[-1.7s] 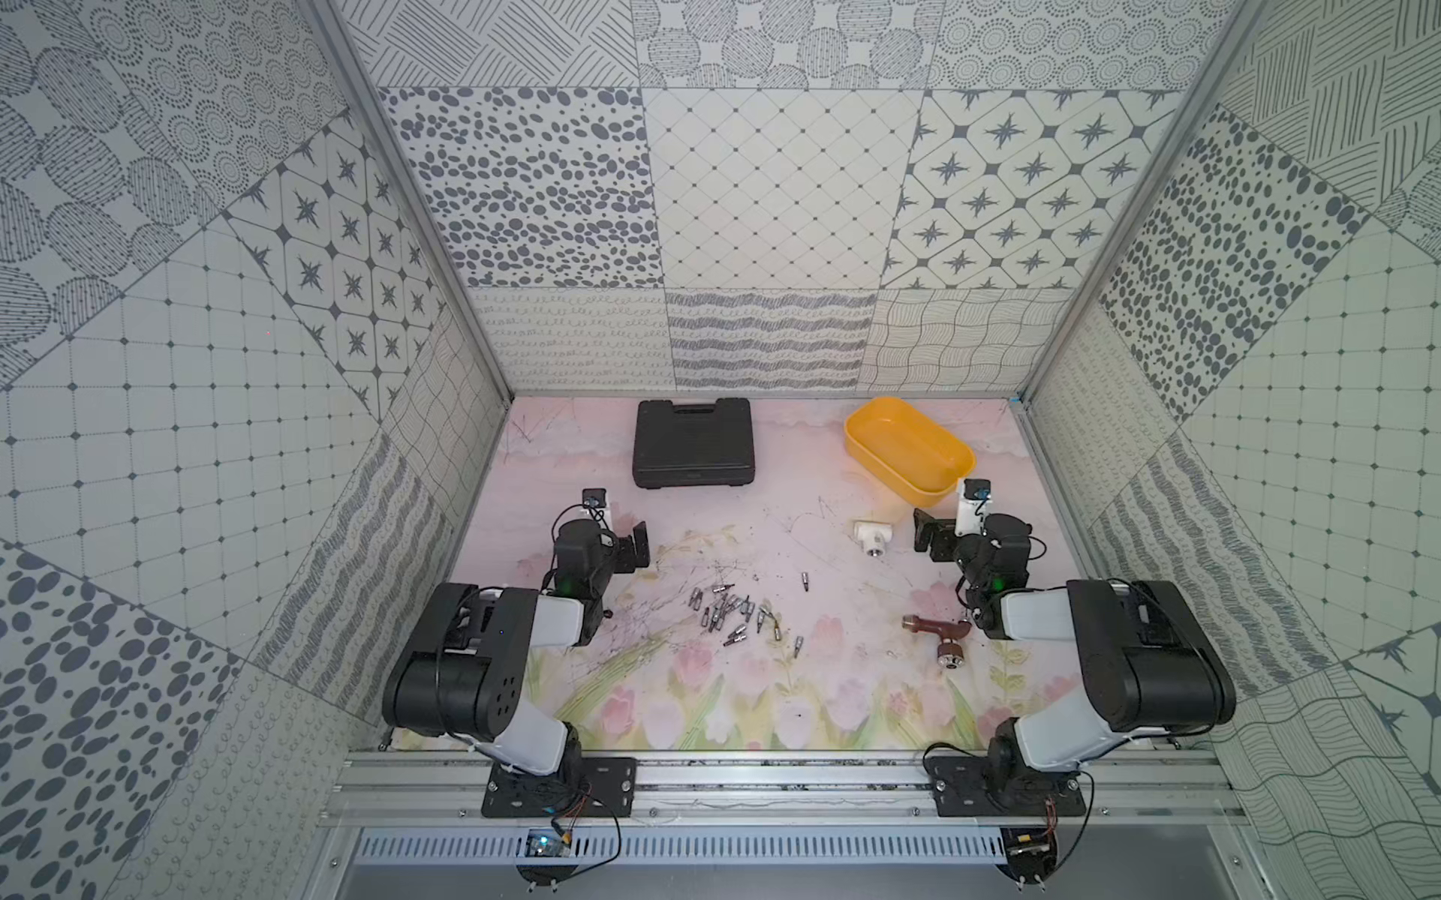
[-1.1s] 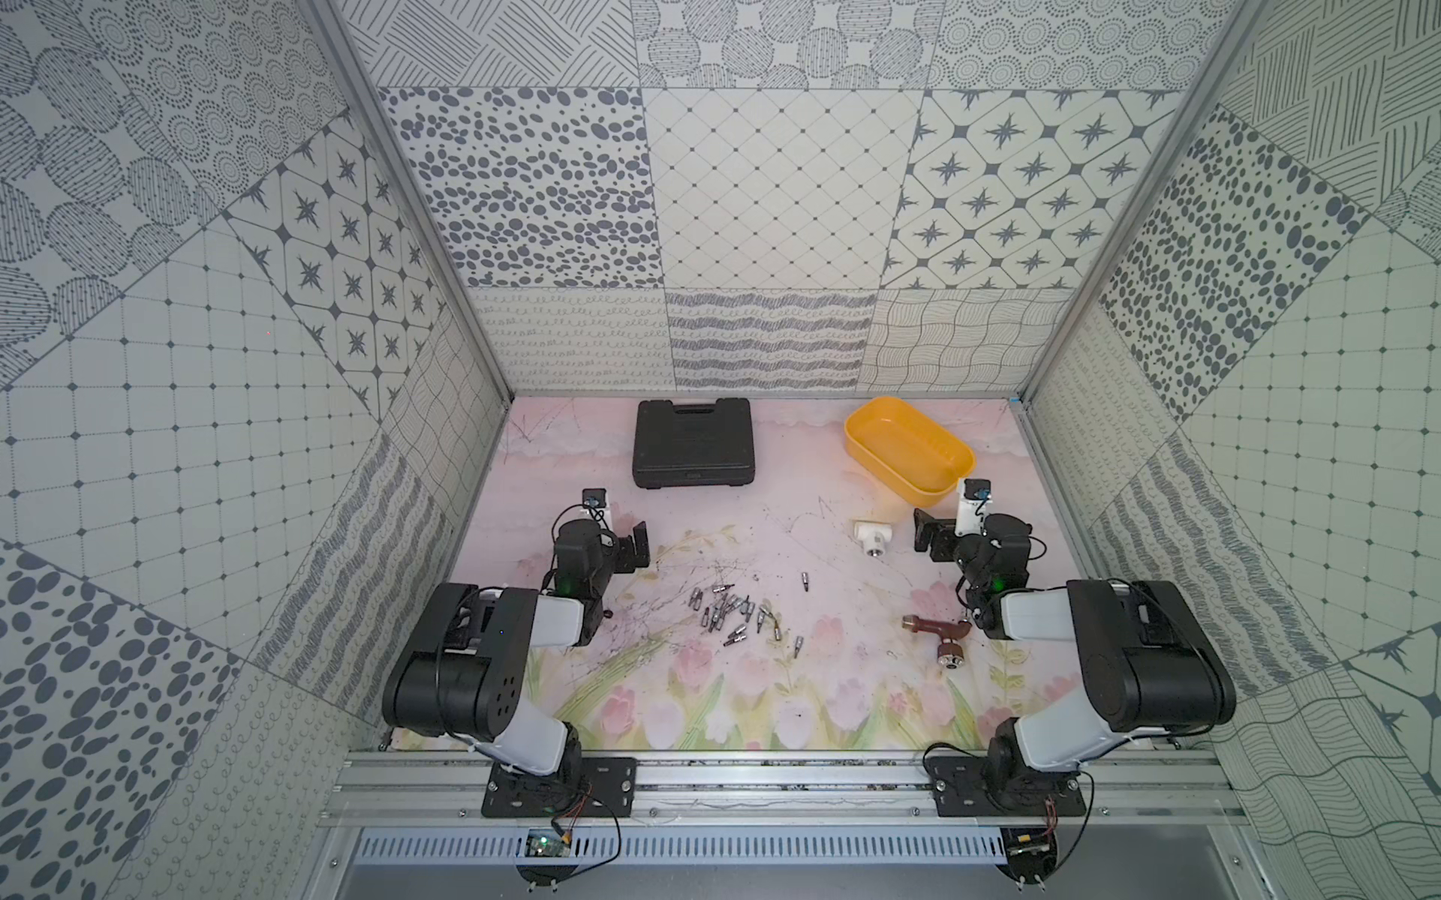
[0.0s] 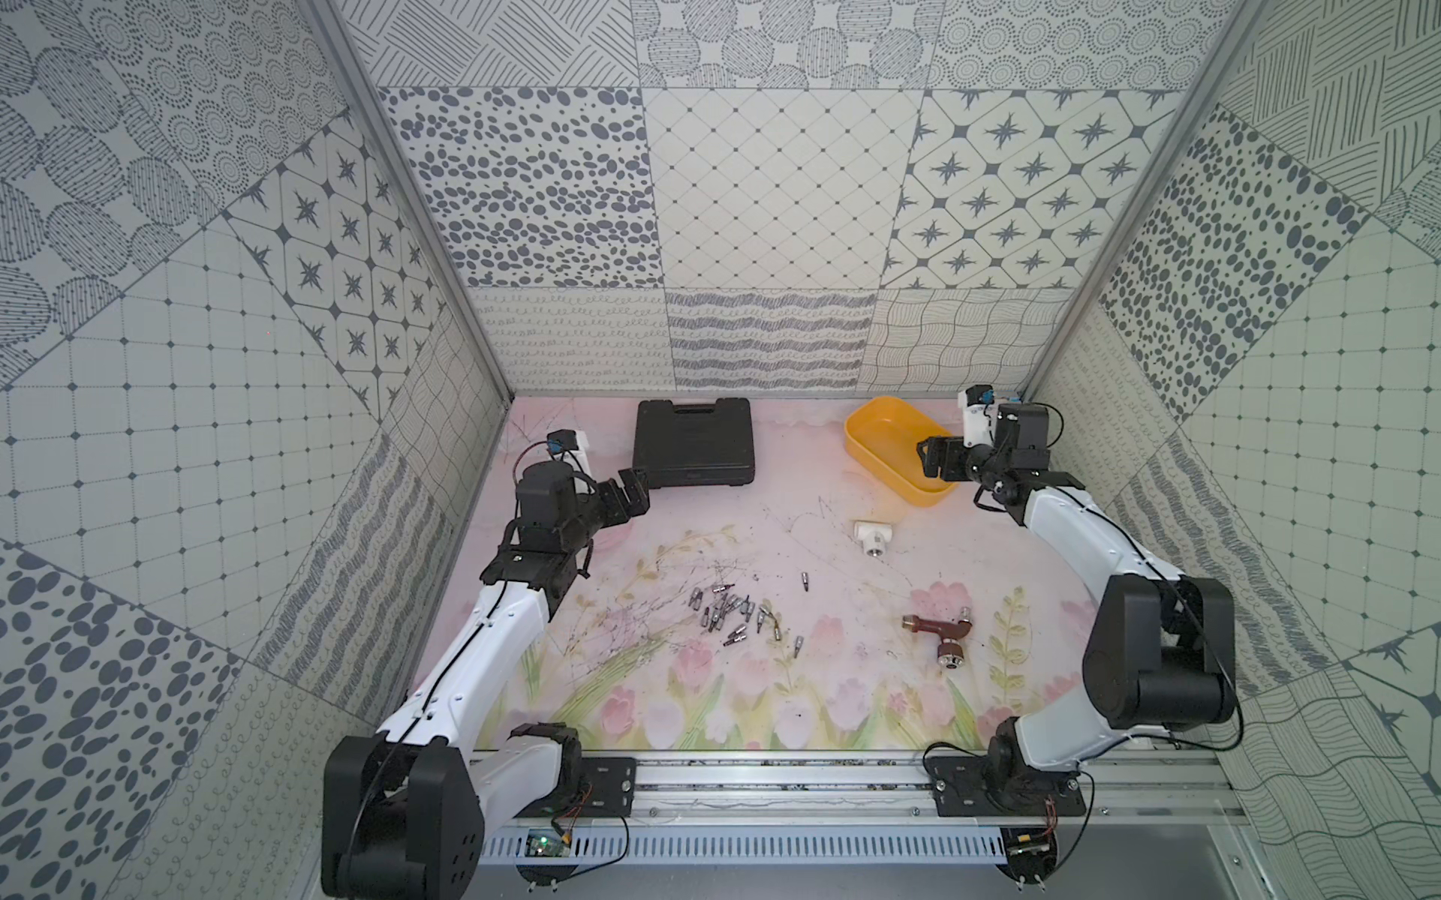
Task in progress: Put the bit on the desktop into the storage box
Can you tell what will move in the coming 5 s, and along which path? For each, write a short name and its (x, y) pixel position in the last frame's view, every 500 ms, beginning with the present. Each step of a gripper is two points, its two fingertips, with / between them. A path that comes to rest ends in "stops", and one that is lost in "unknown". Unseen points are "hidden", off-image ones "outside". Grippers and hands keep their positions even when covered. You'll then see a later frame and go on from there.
yellow storage box: (907, 450) (907, 450) (907, 450) (903, 451) (886, 455) (841, 462) (823, 475) stops
robot's left gripper: (596, 485)/(646, 471) (614, 524)/(659, 505) (615, 535)/(661, 515) (615, 536)/(660, 516) (614, 537)/(660, 516) (613, 535)/(659, 515) (612, 536)/(658, 515) (612, 535)/(657, 515) (611, 536)/(656, 512) (638, 539)/(688, 524) (655, 554)/(705, 544)
robot's right gripper: (916, 447)/(960, 446) (858, 443)/(893, 434) (847, 450)/(870, 441) (855, 452)/(858, 450) (840, 461)/(842, 458) (803, 481)/(804, 477) (787, 507)/(788, 504) (779, 522)/(785, 494) (791, 473)/(820, 444) (813, 513)/(845, 511) (804, 571)/(833, 568)

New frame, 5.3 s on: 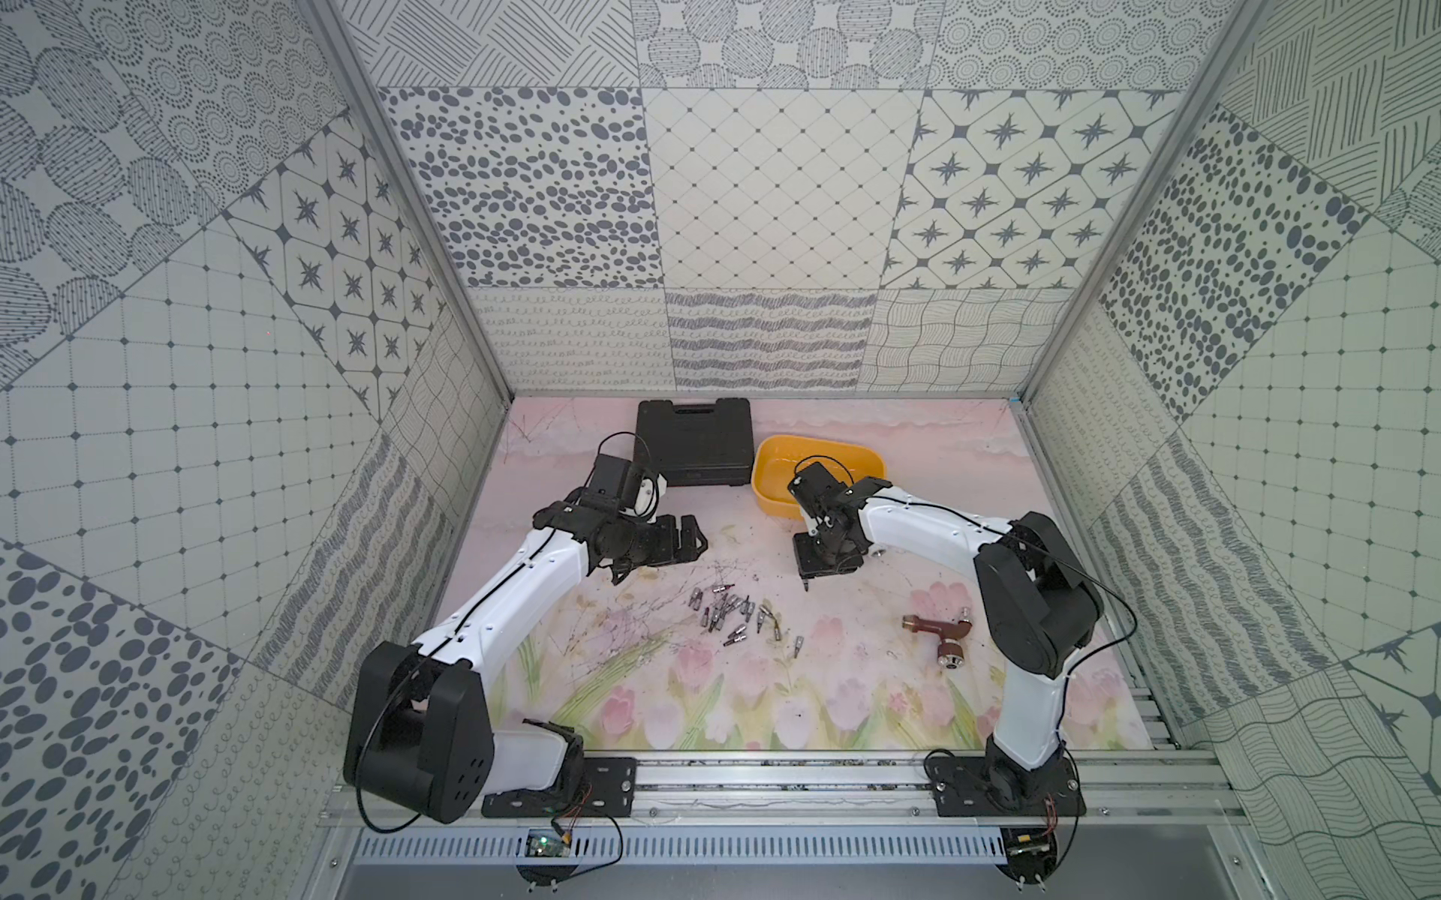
small metal bit: (806, 580) (806, 580) (806, 580) (807, 581) (814, 570) (828, 537) (842, 504) (851, 488) (856, 495) stops
robot's right gripper: (800, 573)/(824, 570) (799, 577)/(813, 574) (798, 579)/(810, 577) (801, 580)/(808, 578) (800, 581)/(807, 579) (810, 528)/(817, 527) (839, 467)/(846, 466) (847, 479)/(853, 479) (850, 486)/(857, 486) (848, 484)/(862, 483) (868, 476)/(888, 475)

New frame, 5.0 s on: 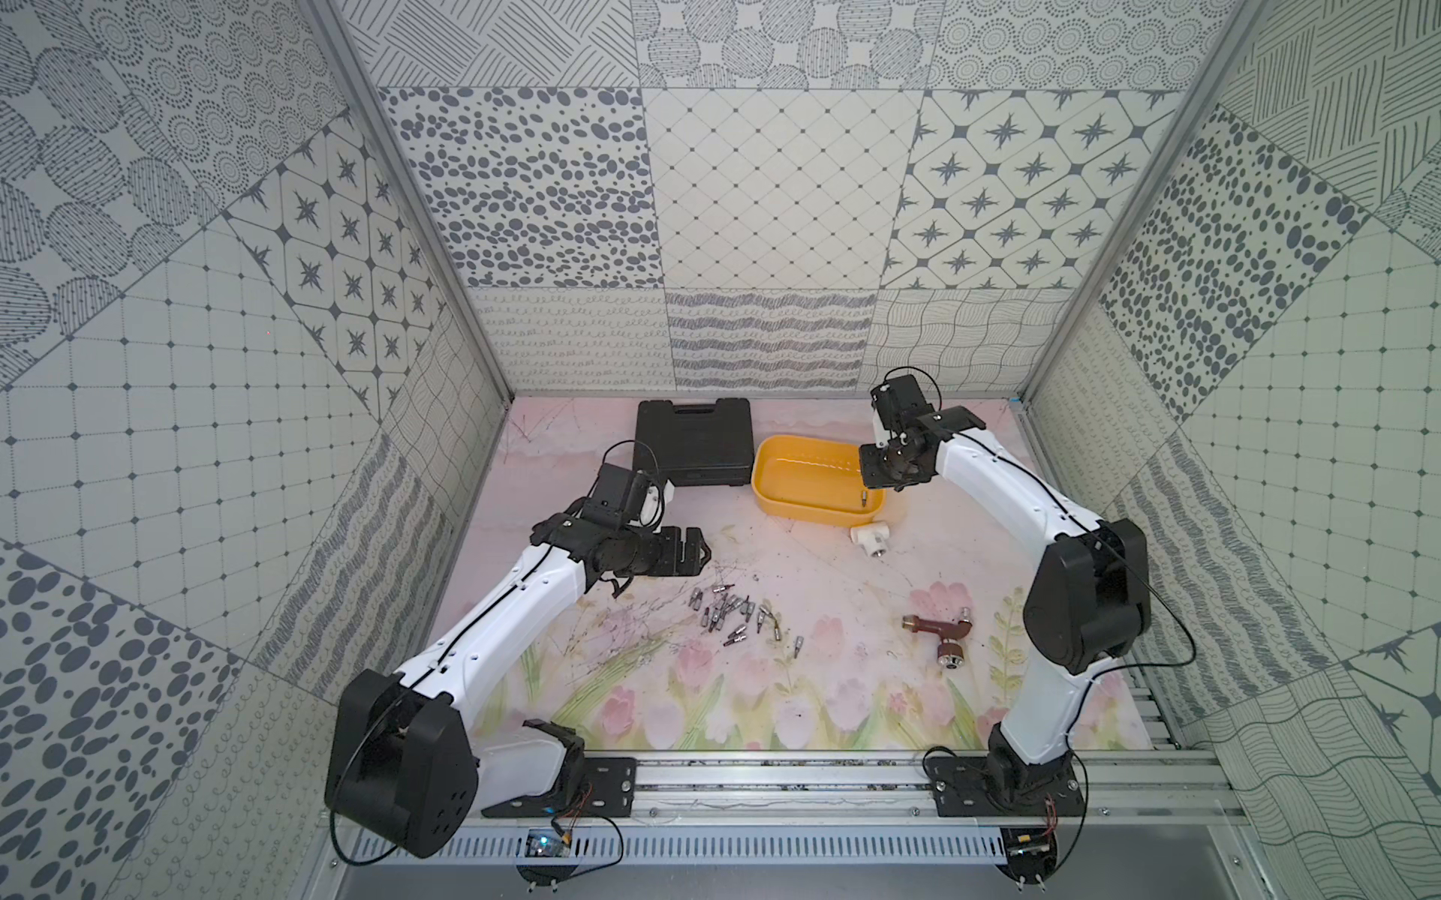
robot's right gripper: (868, 476)/(888, 475) (851, 546)/(879, 544) (794, 634)/(823, 626) (786, 649)/(810, 641) (787, 648)/(803, 643) (790, 648)/(801, 643) (793, 645)/(800, 643) (797, 637)/(803, 635) (813, 583)/(819, 582) (829, 507)/(835, 507) (836, 484)/(841, 484)

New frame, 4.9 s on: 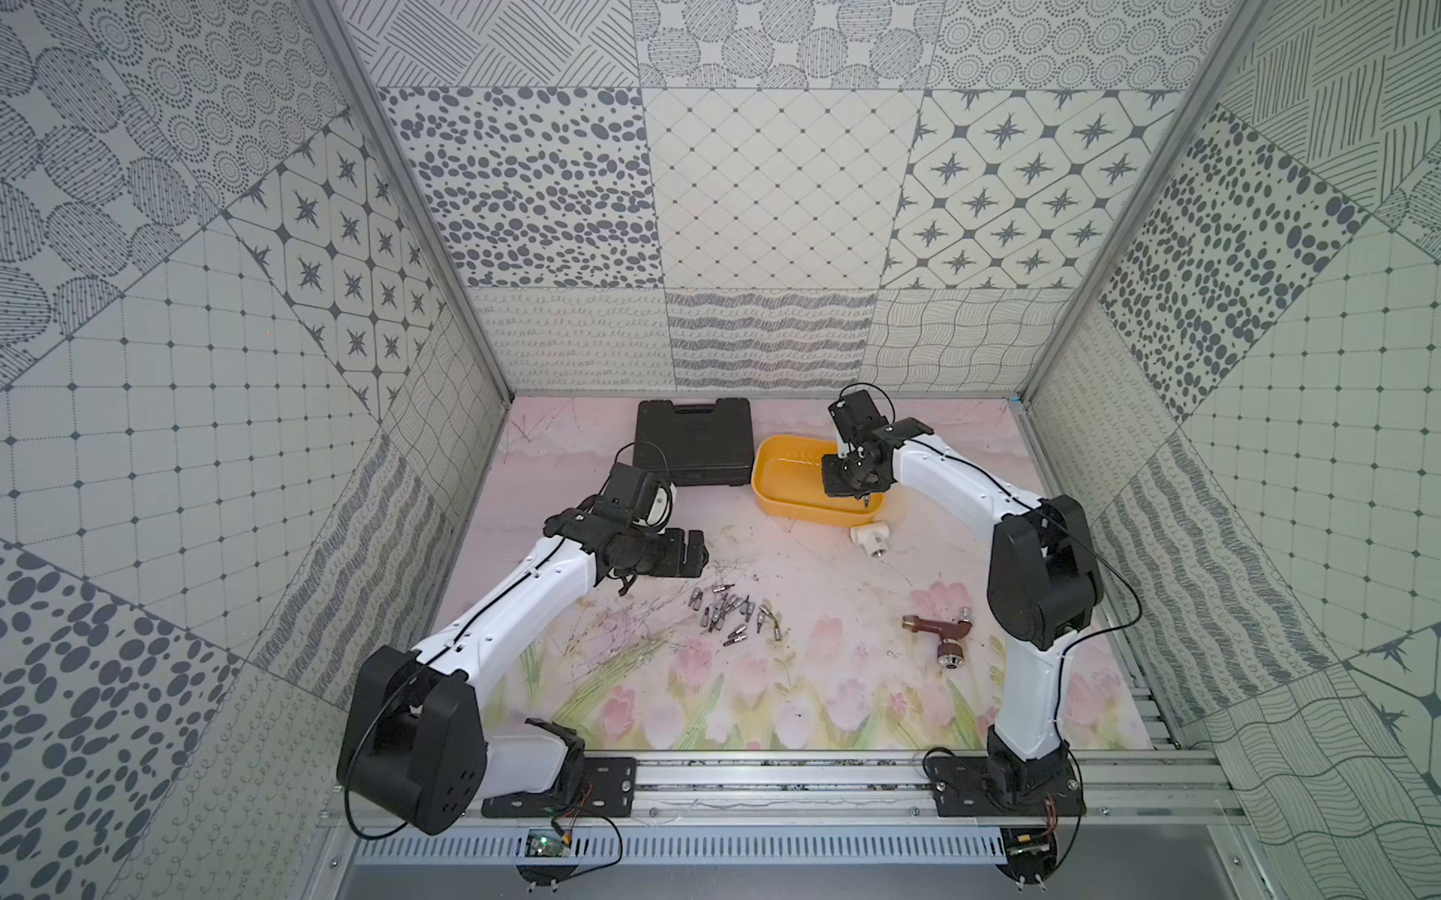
robot's right gripper: (836, 486)/(841, 485) (840, 489)/(846, 489) (841, 497)/(847, 497) (839, 503)/(858, 502) (845, 489)/(880, 488) (853, 514)/(908, 513) (858, 563)/(915, 560) (802, 620)/(851, 605) (778, 627)/(808, 615) (770, 633)/(790, 625) (775, 637)/(787, 631)

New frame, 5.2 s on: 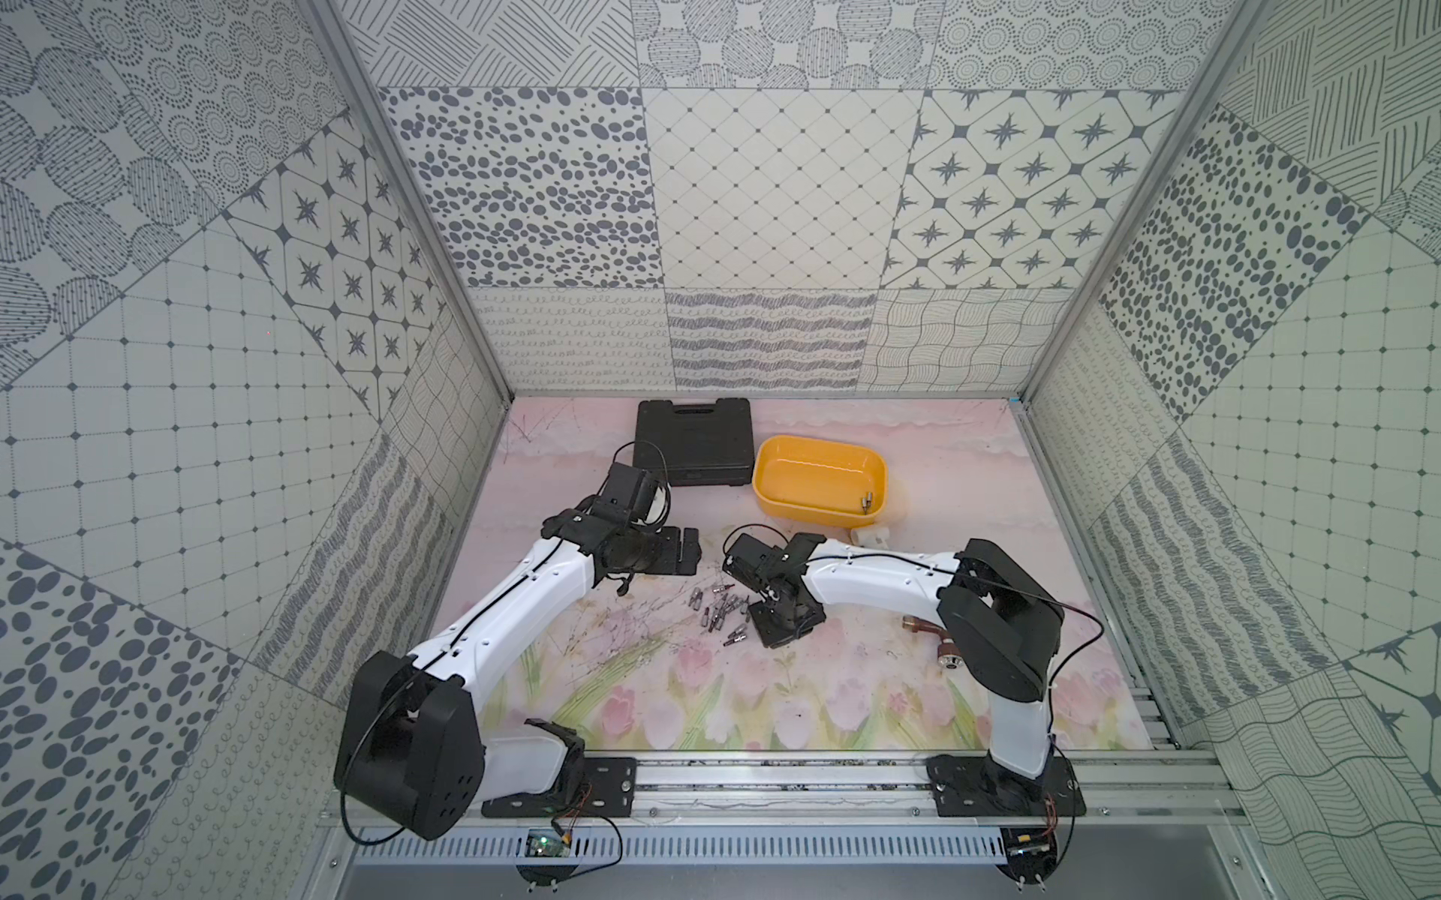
robot's right gripper: (777, 637)/(786, 633) (779, 637)/(785, 634) (780, 635)/(786, 633) (789, 603)/(795, 601) (807, 525)/(814, 524) (822, 484)/(829, 484) (832, 492)/(837, 492) (837, 503)/(844, 503) (836, 506)/(846, 506) (835, 500)/(855, 500) (850, 482)/(886, 482)

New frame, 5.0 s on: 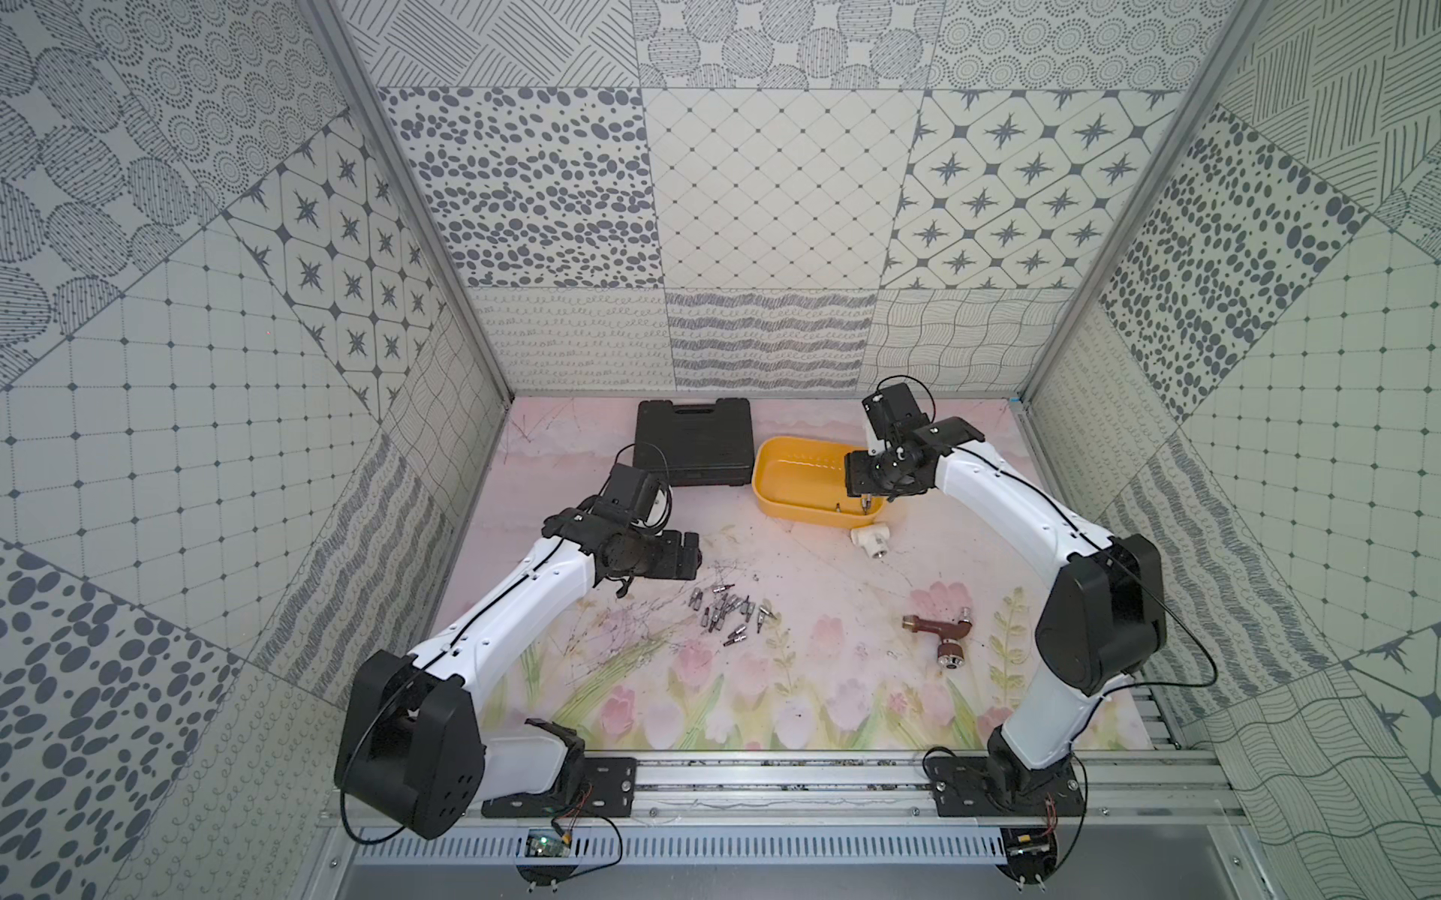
robot's left gripper: (646, 559)/(699, 561) (668, 558)/(709, 566) (704, 571)/(725, 582) (720, 580)/(733, 588) (720, 586)/(731, 593) (719, 588)/(729, 595) (720, 589)/(727, 594) (712, 586)/(721, 592) (713, 587)/(720, 591) (716, 571)/(722, 575) (737, 520)/(744, 523)
robot's right gripper: (848, 483)/(883, 482) (894, 473)/(951, 475) (921, 488)/(981, 493) (926, 495)/(988, 501) stops

